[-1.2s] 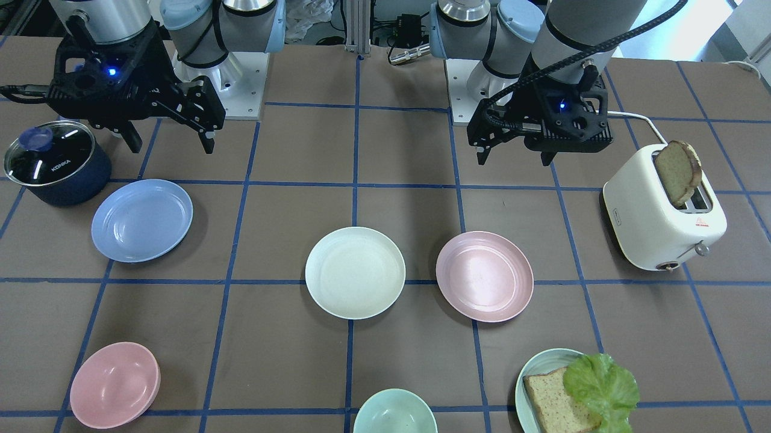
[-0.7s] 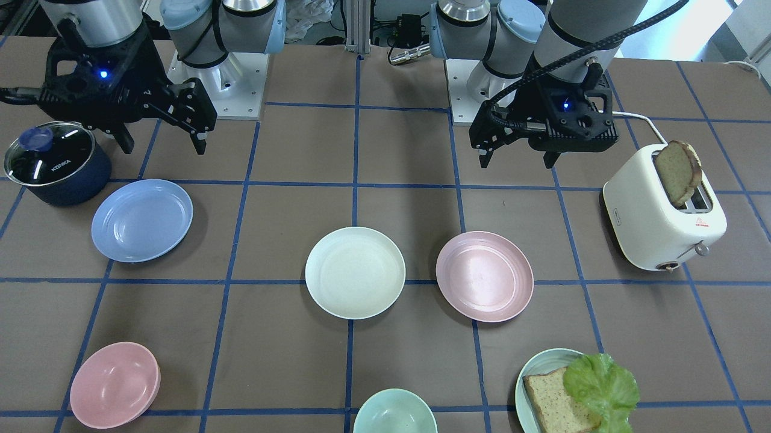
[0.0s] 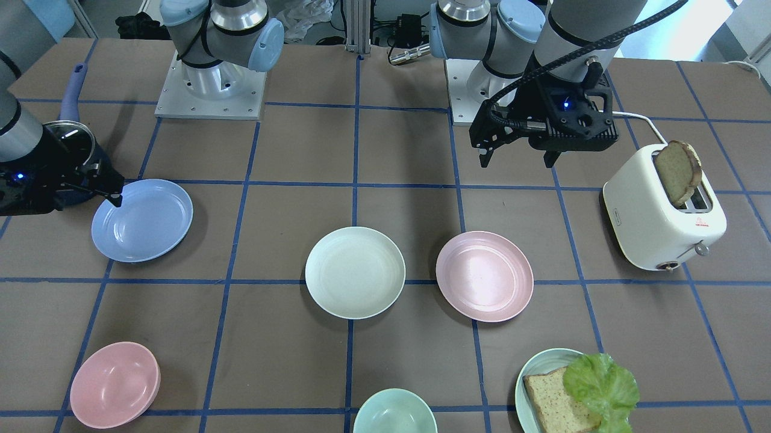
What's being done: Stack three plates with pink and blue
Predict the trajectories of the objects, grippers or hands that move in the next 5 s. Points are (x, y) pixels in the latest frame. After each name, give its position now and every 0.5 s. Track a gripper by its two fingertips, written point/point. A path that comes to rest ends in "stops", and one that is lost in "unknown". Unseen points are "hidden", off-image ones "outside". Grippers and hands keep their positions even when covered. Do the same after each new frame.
blue plate: (142, 220) (142, 220) (142, 220) (142, 220) (142, 220) (142, 220) (142, 220) (140, 221) (132, 223) (125, 225) (125, 229)
pink plate: (484, 277) (484, 277) (484, 277) (484, 277) (484, 277) (484, 277) (484, 277) (472, 275) (436, 270) (401, 266) (373, 263)
robot's left gripper: (544, 163)/(485, 163) (544, 163)/(486, 163) (544, 164)/(486, 164) (534, 180)/(479, 180) (493, 244)/(446, 248) (465, 265)/(426, 274) (444, 276)/(418, 282) (440, 281)/(436, 281) (441, 269)/(438, 269) (370, 265)/(368, 265) (323, 269)/(321, 270)
robot's right gripper: (118, 204)/(65, 207) (92, 219)/(46, 224) (106, 215)/(65, 220) (114, 216)/(76, 222) (115, 221)/(84, 226) (114, 224)/(90, 227) (114, 226)/(92, 229) (108, 227)/(98, 228) (99, 227)/(97, 227) (79, 223)/(78, 223) (73, 228)/(71, 228)

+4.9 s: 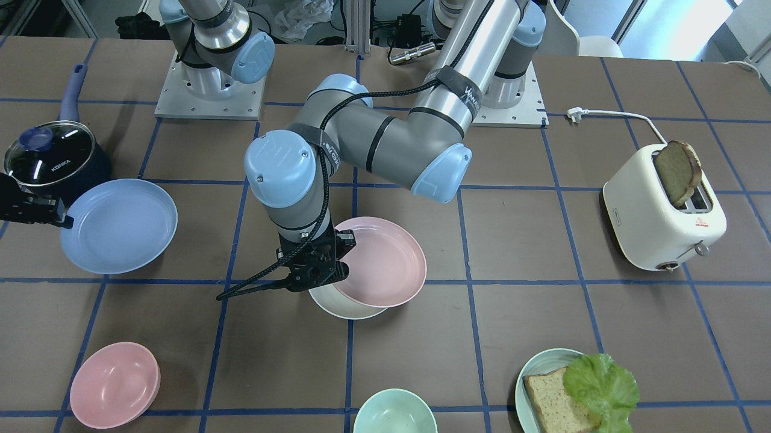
blue plate: (119, 226) (141, 237) (164, 247) (202, 254) (255, 257) (309, 260) (342, 265) (347, 268) stops
pink plate: (375, 262) (367, 266) (360, 270) stops
robot's left gripper: (329, 267)/(327, 267) (317, 270)/(315, 271) (342, 266)/(310, 274) (423, 251)/(365, 252) (490, 199)/(428, 199) (518, 182)/(460, 185) (524, 178)/(466, 181) stops
robot's right gripper: (72, 224)/(70, 224) (86, 240)/(84, 240) (100, 243)/(98, 243) (157, 247)/(155, 247) (243, 244)/(241, 243) (286, 248)/(284, 248) (298, 245)/(296, 245) (303, 248)/(292, 245) (285, 266)/(244, 259) (223, 214)/(163, 216) (205, 166)/(141, 175)

